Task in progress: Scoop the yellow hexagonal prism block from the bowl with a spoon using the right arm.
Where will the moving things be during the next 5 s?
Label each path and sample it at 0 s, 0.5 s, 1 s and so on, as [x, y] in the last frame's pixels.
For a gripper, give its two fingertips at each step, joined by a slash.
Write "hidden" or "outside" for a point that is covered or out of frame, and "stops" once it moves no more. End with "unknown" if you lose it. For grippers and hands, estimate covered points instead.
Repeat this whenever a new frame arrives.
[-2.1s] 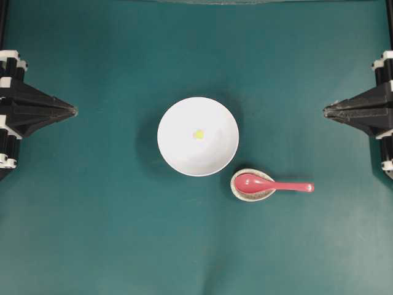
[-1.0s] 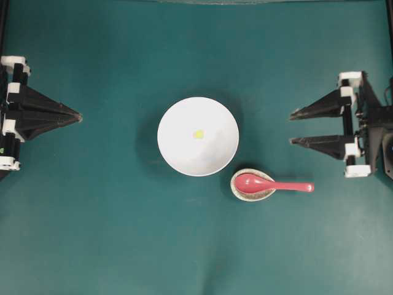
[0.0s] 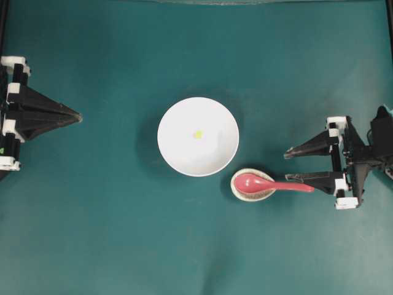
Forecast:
red spoon: [270, 185] [270, 185] [270, 185] [270, 185] [269, 186] [270, 187] [268, 176] [261, 157] [252, 139] [238, 132] [226, 125]
left gripper: [81, 116]/[81, 119] [81, 116]/[81, 119] [81, 116]/[81, 119] [81, 116]/[81, 119] [81, 116]/[81, 119] [83, 117]/[83, 120] [91, 121]/[91, 124] [89, 121]/[89, 124] [80, 117]/[80, 121] [80, 110]/[80, 114] [79, 105]/[79, 109]
right gripper: [284, 155]/[285, 177] [278, 172]/[279, 193] [275, 178]/[276, 199] [277, 177]/[278, 197] [276, 181]/[277, 191] [278, 182]/[278, 193] [276, 171]/[277, 183] [270, 152]/[270, 163] [262, 133]/[262, 143] [252, 125]/[251, 135] [242, 117]/[242, 127]

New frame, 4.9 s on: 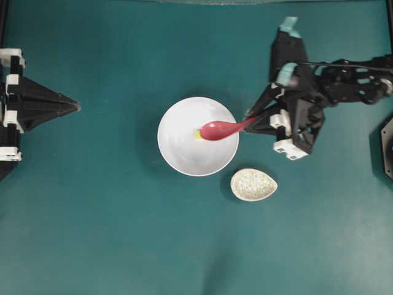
red spoon: [228, 128] [222, 119] [224, 116] [227, 125] [228, 131] [228, 134] [224, 136] [215, 137] [210, 137] [204, 136] [197, 134]
yellow hexagonal block: [200, 134] [200, 134] [200, 134] [200, 134] [200, 134] [200, 134] [200, 134] [195, 134] [189, 133] [185, 130] [189, 133]
right gripper: [244, 119]/[244, 130] [237, 112]/[236, 122] [239, 110]/[238, 120] [240, 119]/[239, 128] [240, 124]/[239, 133] [240, 127]/[238, 136] [236, 129]/[235, 137] [227, 130]/[226, 139] [221, 129]/[220, 138] [216, 129]/[215, 137] [209, 127]/[207, 136]

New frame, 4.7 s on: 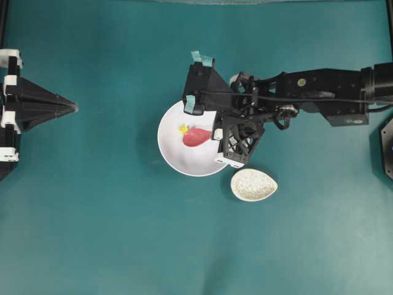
red spoon: [203, 135] [194, 133] [189, 130] [206, 127] [224, 123] [236, 127] [236, 131] [233, 134] [229, 137] [220, 137] [209, 136]
yellow hexagonal block: [183, 129] [192, 136] [199, 141] [199, 141] [199, 141] [199, 141] [199, 141] [199, 141] [199, 141] [194, 141] [187, 140]
right gripper: [215, 128]/[214, 137] [206, 126]/[204, 135] [201, 124]/[200, 133] [219, 120]/[218, 129] [237, 117]/[236, 126] [248, 121]/[247, 130] [247, 124]/[246, 133] [242, 127]/[241, 136] [236, 130]/[235, 138] [228, 130]/[226, 139] [218, 130]/[217, 138]

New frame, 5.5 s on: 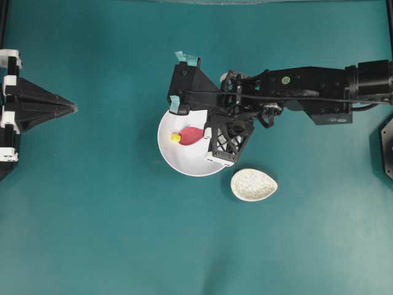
red spoon: [197, 135] [191, 134] [187, 133] [186, 134] [187, 135] [189, 135] [193, 133] [198, 130] [207, 127] [216, 124] [219, 119]
yellow hexagonal block: [176, 138] [169, 137] [167, 136] [166, 136] [168, 136] [168, 136] [171, 133] [173, 131] [179, 128] [187, 124] [191, 119]
right gripper: [207, 128]/[206, 137] [201, 127]/[200, 136] [197, 127]/[196, 136] [196, 127]/[195, 136] [198, 129]/[196, 138] [200, 129]/[199, 138] [203, 127]/[202, 137] [207, 125]/[206, 135] [215, 123]/[214, 132] [225, 120]/[224, 129] [228, 115]/[228, 125]

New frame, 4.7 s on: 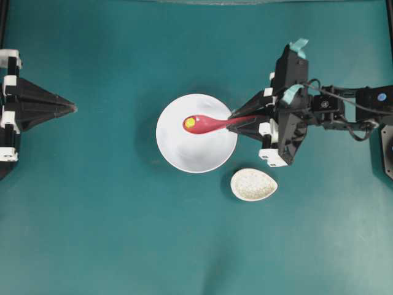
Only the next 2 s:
red spoon: [219, 123] [219, 118] [219, 112] stops
yellow hexagonal block: [190, 122] [192, 118] [195, 113] stops
right gripper: [228, 119]/[227, 128] [228, 113]/[228, 123] [228, 107]/[229, 119] stops

